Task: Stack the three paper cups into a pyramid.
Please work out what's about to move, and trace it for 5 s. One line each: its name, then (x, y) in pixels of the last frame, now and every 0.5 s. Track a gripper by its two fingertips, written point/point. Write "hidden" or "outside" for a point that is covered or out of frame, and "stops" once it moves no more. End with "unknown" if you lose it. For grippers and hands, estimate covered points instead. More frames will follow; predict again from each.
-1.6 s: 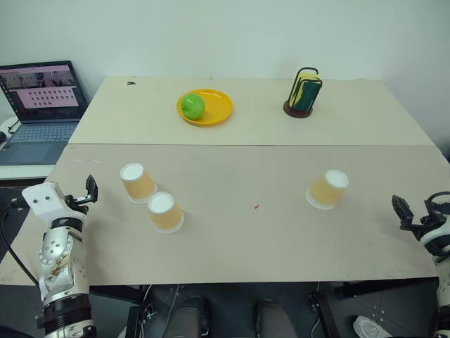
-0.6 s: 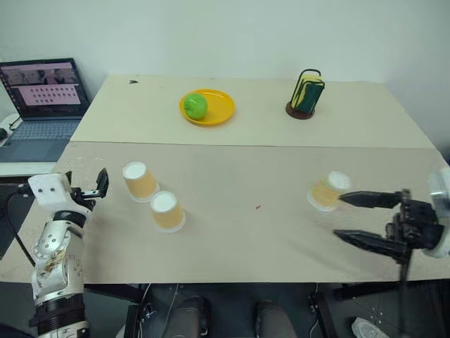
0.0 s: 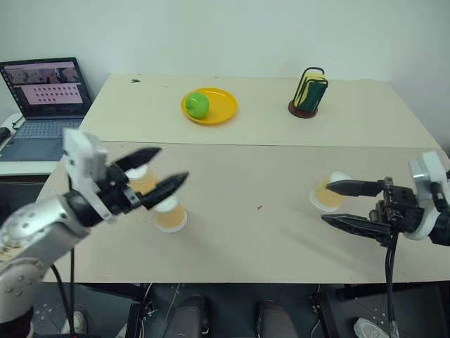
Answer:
tan paper cup: (169, 211) (169, 211) (169, 211) (170, 209) (175, 204) (205, 194) (259, 196) (271, 194) (268, 196) (262, 194) (262, 194)
left gripper: (162, 148)/(189, 173) (159, 164)/(185, 187) (157, 180)/(181, 201) (159, 187)/(181, 205) (167, 191)/(186, 204) (199, 182)/(217, 195) (257, 184)/(271, 200) (268, 180)/(283, 200) (267, 174)/(280, 203) (235, 153)/(251, 178) (149, 123)/(180, 138)
right gripper: (321, 216)/(326, 186) (318, 217)/(324, 188) (316, 217)/(323, 190) (314, 218)/(322, 191) (313, 217)/(322, 192) (313, 218)/(324, 193) (318, 222)/(332, 198) (322, 224)/(339, 201) (322, 224)/(339, 201) (320, 219)/(337, 196) (314, 217)/(328, 193)

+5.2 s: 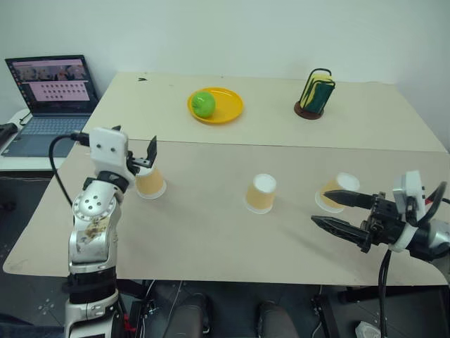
tan paper cup: (149, 179) (149, 179) (149, 179) (151, 179) (193, 178) (228, 186) (233, 197) (230, 197) (231, 196) stops
left gripper: (120, 125)/(155, 135) (122, 154)/(155, 161) (132, 156)/(163, 162) (138, 157)/(163, 163) (187, 153)/(206, 166) (231, 160)/(245, 179) (240, 173)/(250, 193) (237, 174)/(247, 193) (238, 173)/(249, 192) (241, 172)/(251, 191) (239, 172)/(250, 195)
right gripper: (311, 217)/(323, 194) (305, 216)/(315, 192) (307, 217)/(318, 194) (307, 218)/(319, 194) (307, 215)/(319, 192) (310, 217)/(324, 194) (314, 220)/(328, 196) (314, 219)/(330, 196) (317, 219)/(333, 195) (319, 218)/(336, 196) (320, 218)/(337, 195)

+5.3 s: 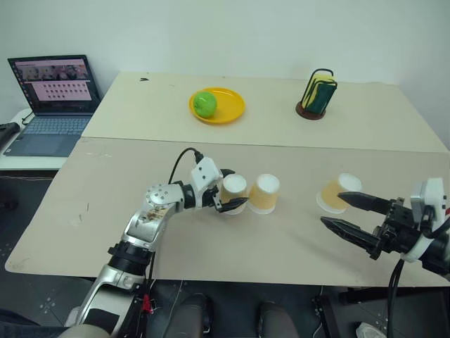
tan paper cup: (338, 194) (338, 194) (337, 193) (332, 190) (326, 184) (324, 180) (324, 177) (324, 177) (305, 179) (259, 186) (257, 176)
left gripper: (236, 172)/(249, 199) (214, 179)/(229, 205) (189, 173)/(205, 202) (221, 182)/(232, 219) (221, 180)/(233, 216) (222, 180)/(234, 216) (221, 180)/(233, 215) (220, 181)/(234, 216) (221, 184)/(234, 219) (220, 189)/(233, 224) (222, 189)/(236, 224)
right gripper: (320, 218)/(337, 195) (322, 216)/(338, 193) (331, 216)/(349, 197) (338, 203)/(362, 191) (333, 198)/(356, 186) (326, 183)/(350, 172) (317, 175)/(341, 164) (314, 171)/(335, 160) (297, 176)/(315, 159) (255, 191)/(270, 157) (252, 179)/(264, 150)

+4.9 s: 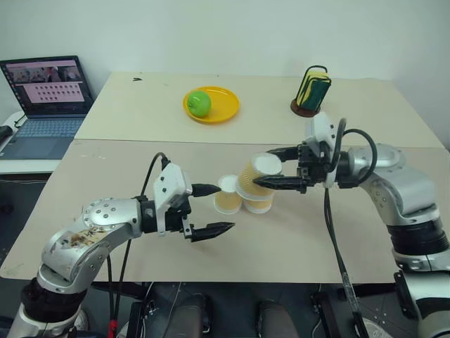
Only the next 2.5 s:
tan paper cup: (258, 177) (255, 170) (251, 170) stops
left gripper: (221, 189)/(236, 224) (222, 189)/(237, 224) (221, 191)/(236, 225) (221, 191)/(236, 225) (223, 189)/(237, 224) (195, 179)/(215, 206)
right gripper: (252, 181)/(265, 152) (248, 173)/(261, 145) (245, 175)/(257, 145) (248, 178)/(259, 146) (265, 182)/(272, 153) (333, 174)/(351, 153)

